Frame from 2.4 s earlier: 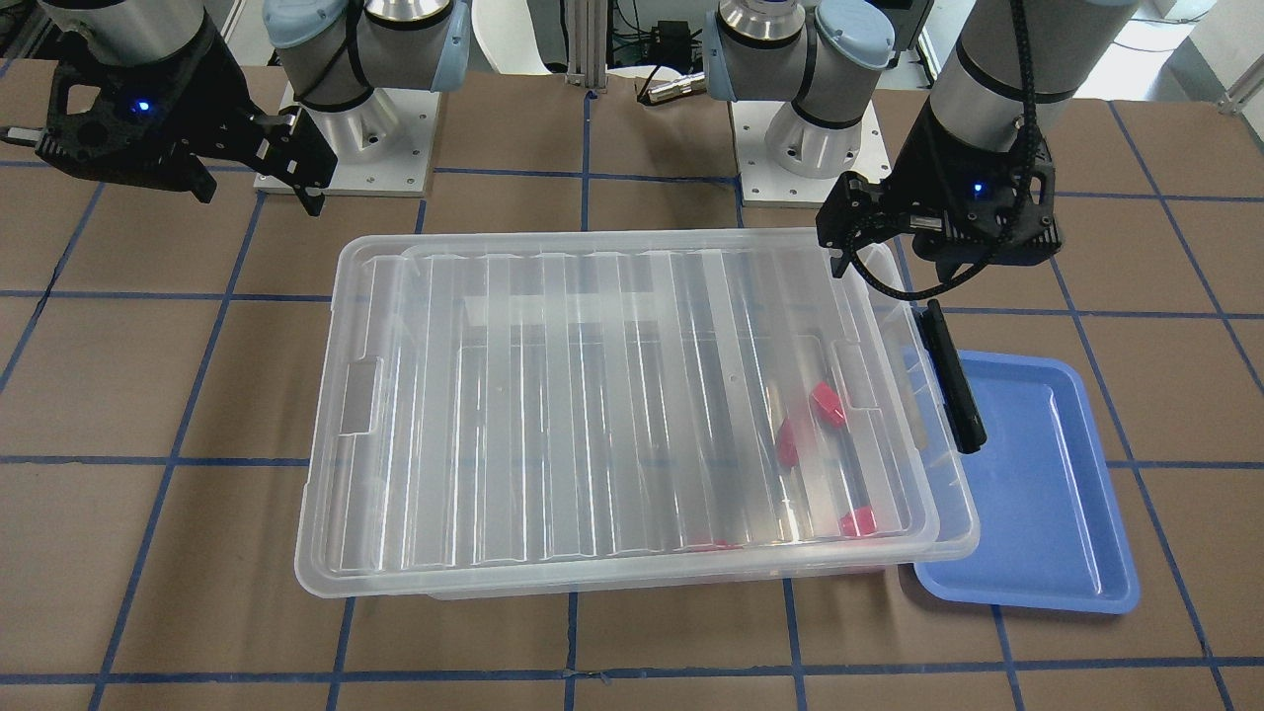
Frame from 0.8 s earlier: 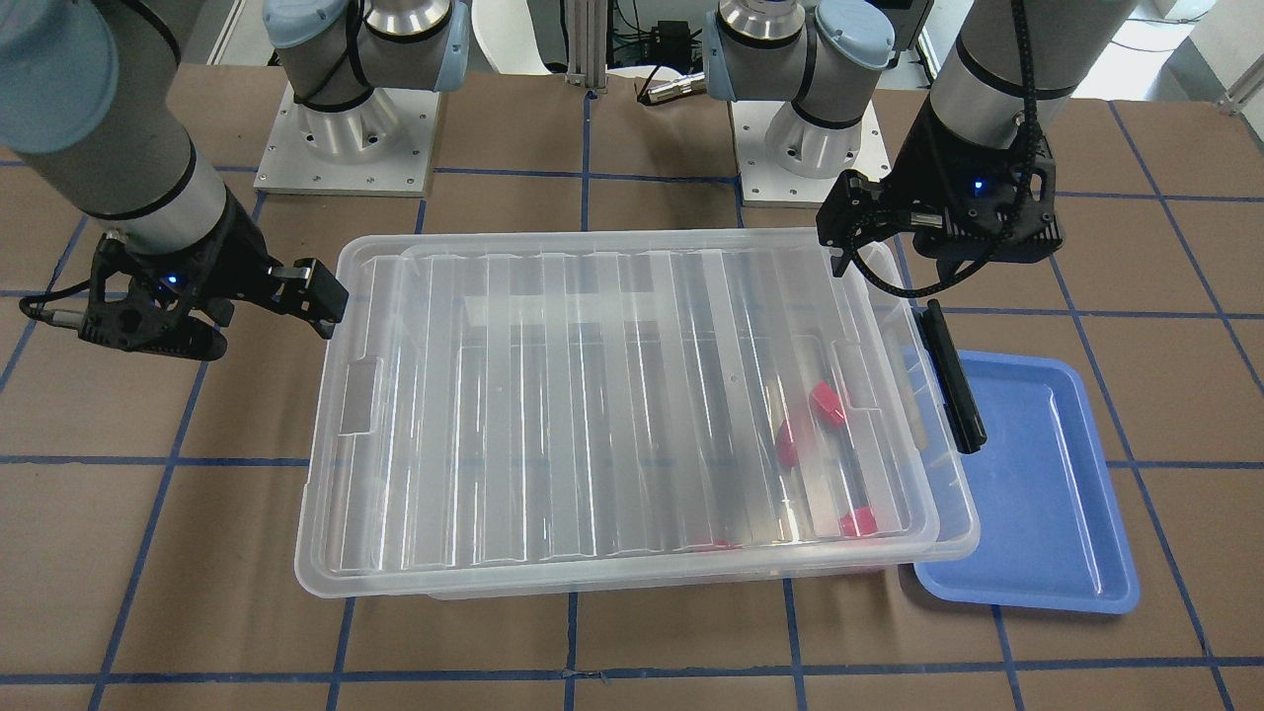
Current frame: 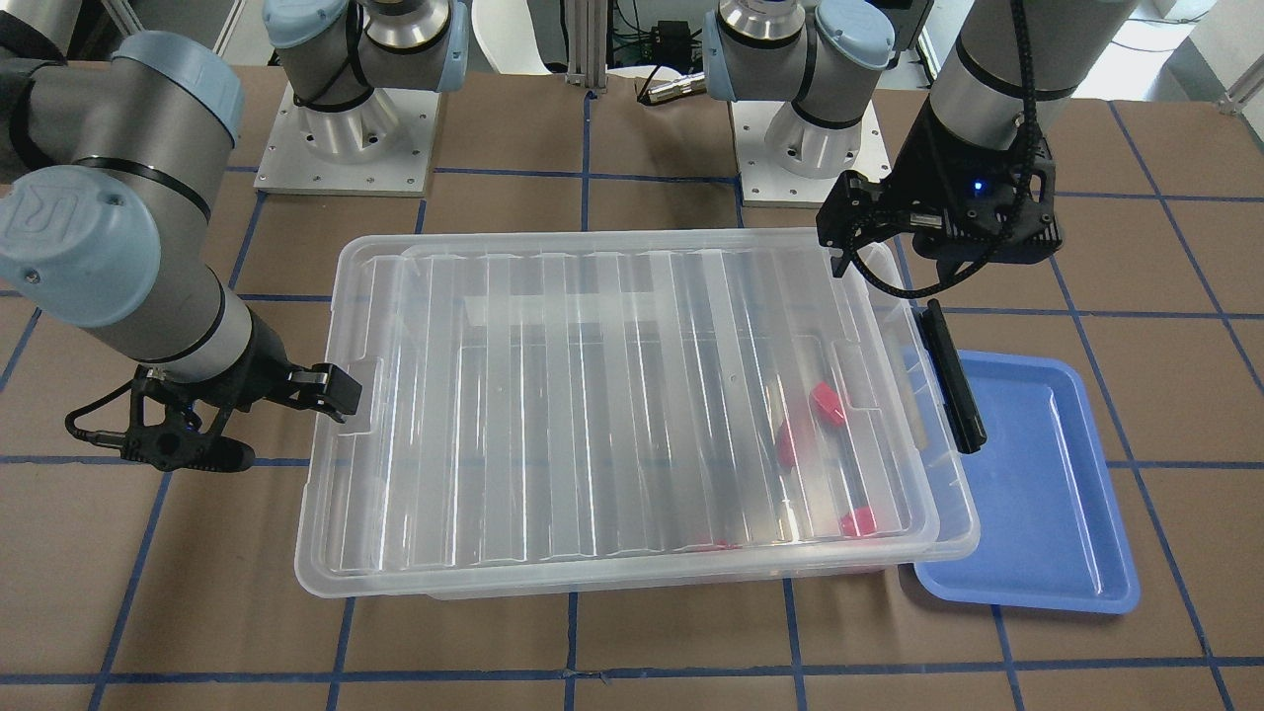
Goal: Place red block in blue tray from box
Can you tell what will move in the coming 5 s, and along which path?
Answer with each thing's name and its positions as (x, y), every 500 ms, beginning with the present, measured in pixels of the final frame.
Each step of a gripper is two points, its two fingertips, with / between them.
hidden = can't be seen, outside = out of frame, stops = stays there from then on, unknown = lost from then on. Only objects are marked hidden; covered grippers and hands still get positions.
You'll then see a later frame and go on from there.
clear plastic box lid: (614, 405) (614, 405) (610, 405) (595, 406) (574, 407) (548, 407) (522, 407) (489, 407) (456, 406) (432, 405) (423, 403)
robot's right gripper: (341, 411)/(253, 400) (344, 414)/(257, 403) (340, 421)/(253, 412) (325, 423)/(237, 414) (310, 426)/(222, 415) (288, 427)/(199, 415) (250, 427)/(160, 415) (220, 425)/(130, 416) (187, 423)/(96, 415) (161, 419)/(69, 412) (154, 417)/(61, 411)

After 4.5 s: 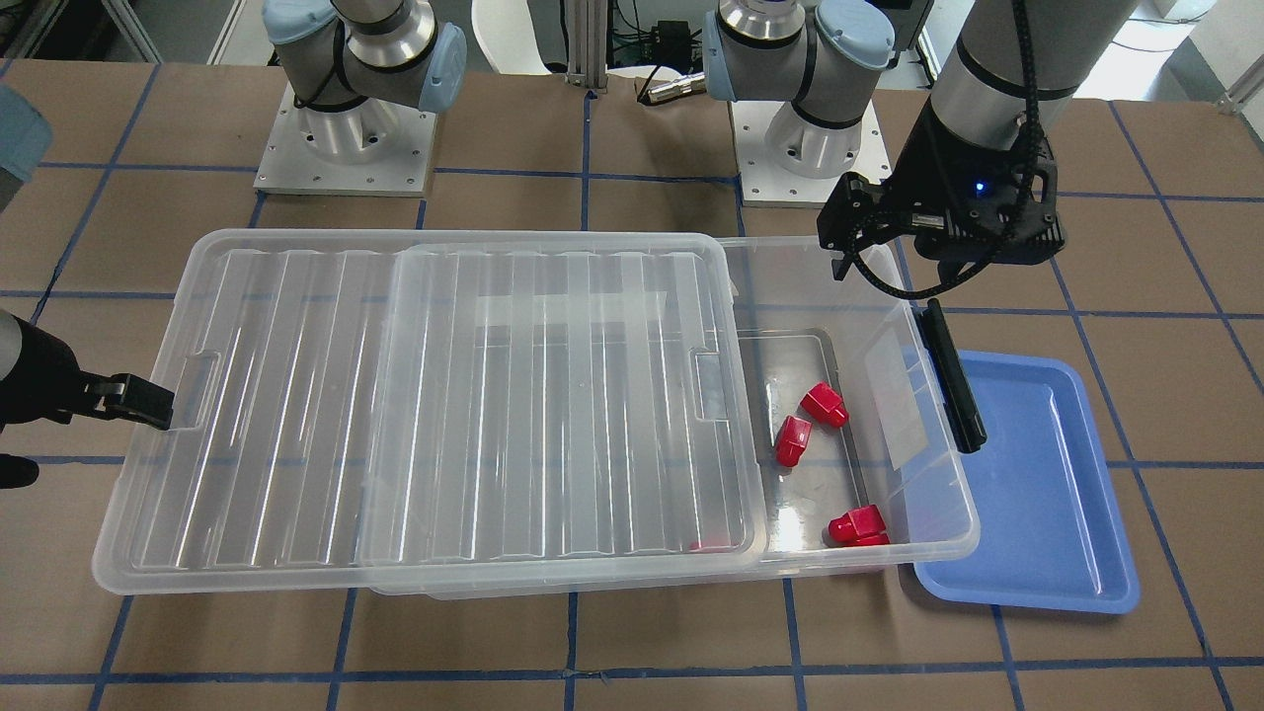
robot's left gripper: (937, 276)/(841, 273) (937, 277)/(840, 273) (937, 277)/(840, 273) (937, 277)/(840, 273) (933, 282)/(837, 278) (900, 341)/(814, 329) (855, 399)/(781, 384) (834, 422)/(764, 406) (827, 434)/(759, 417) (824, 441)/(759, 425) (810, 444)/(770, 434)
robot's right gripper: (163, 419)/(72, 413) (155, 417)/(62, 411) (146, 415)/(52, 408) (139, 404)/(42, 396) (140, 315)/(34, 307) (190, 246)/(82, 235) (273, 236)/(166, 230) (314, 235)/(210, 234) (324, 241)/(221, 240) (320, 249)/(218, 249) (319, 272)/(218, 271)

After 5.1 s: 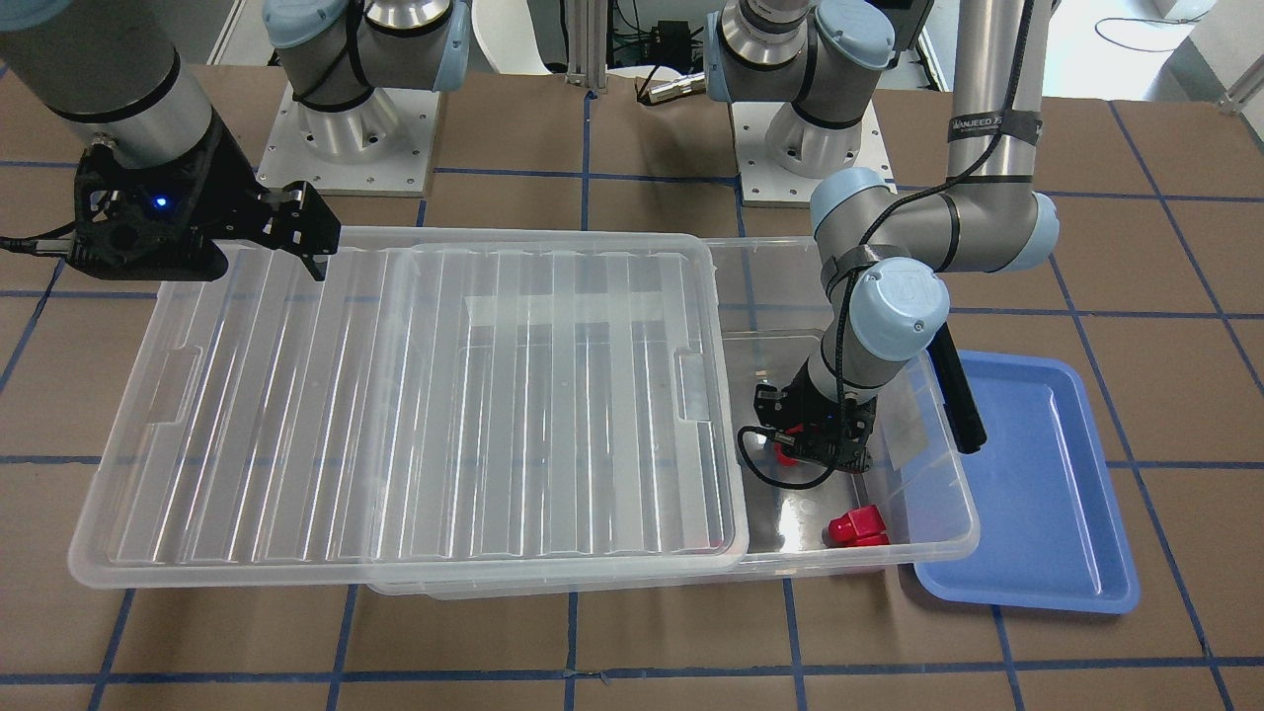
clear plastic box lid: (411, 401) (411, 401) (411, 401) (411, 401) (411, 401) (411, 401) (411, 401) (413, 402) (415, 402) (428, 404) (458, 406)
red block: (788, 442) (823, 420) (861, 400) (940, 413) (1019, 426) (1036, 446) (1002, 471) stops
robot's left gripper: (804, 442)/(776, 436) (817, 438)/(790, 432) (880, 391)/(848, 385) (1003, 377)/(971, 372) (1081, 409)/(1051, 402) (1041, 451)/(1016, 445) (1026, 469)/(986, 459) (1064, 473)/(992, 456) (1099, 420)/(1015, 403) (1029, 371)/(934, 355) (953, 320)/(856, 309)
robot's right gripper: (319, 273)/(218, 272) (318, 274)/(216, 273) (318, 274)/(216, 273) (287, 283)/(185, 277) (147, 308)/(47, 297) (66, 341)/outside (70, 372)/outside (97, 375)/(5, 378) (120, 378)/(30, 382) (138, 384)/(49, 389) (165, 390)/(76, 392)

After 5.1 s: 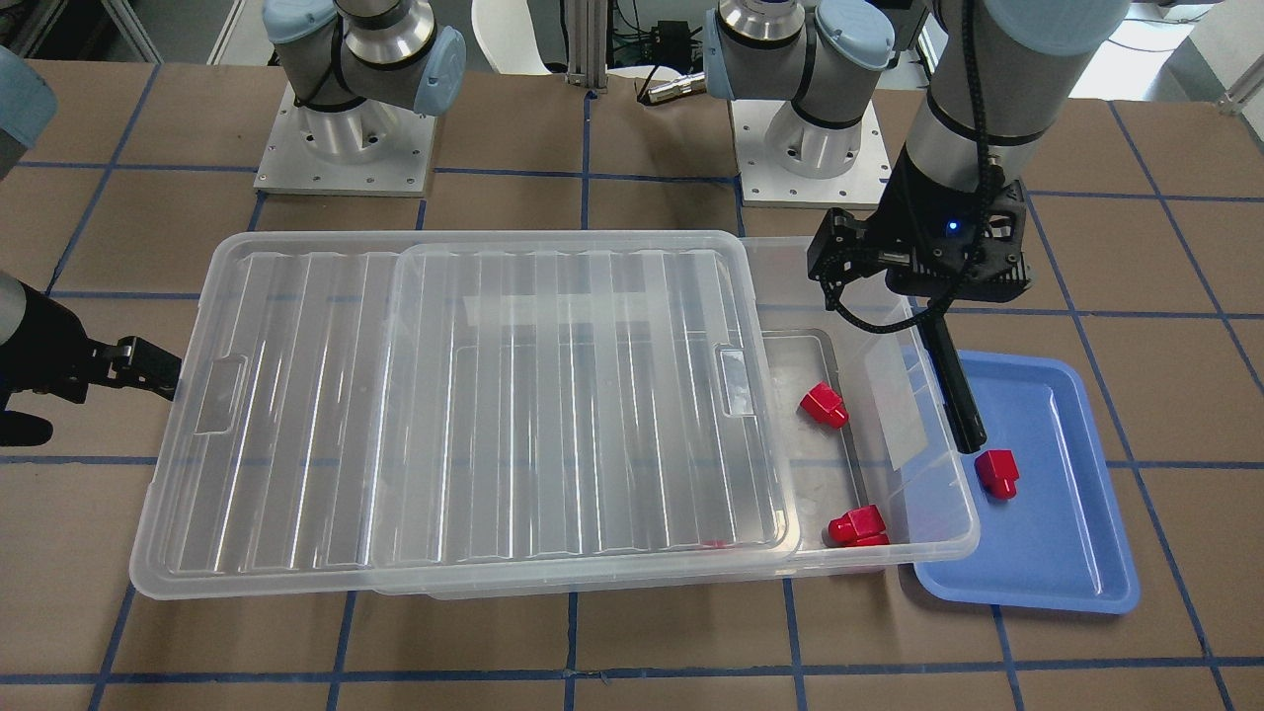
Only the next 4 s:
clear plastic box lid: (466, 407) (502, 407) (538, 407) (570, 407) (588, 406) (605, 405) stops
robot's left gripper: (933, 309)/(836, 302) (920, 286)/(824, 283) (925, 282)/(828, 279) (931, 282)/(834, 279) (950, 281)/(852, 280) (961, 281)/(863, 280) stops
robot's right gripper: (174, 391)/(85, 393) (207, 396)/(119, 394) (240, 400)/(153, 394) (274, 402)/(188, 392) (308, 403)/(224, 392) (313, 404)/(229, 393) (312, 404)/(227, 393) (296, 340)/(201, 329) (323, 262)/(224, 255)

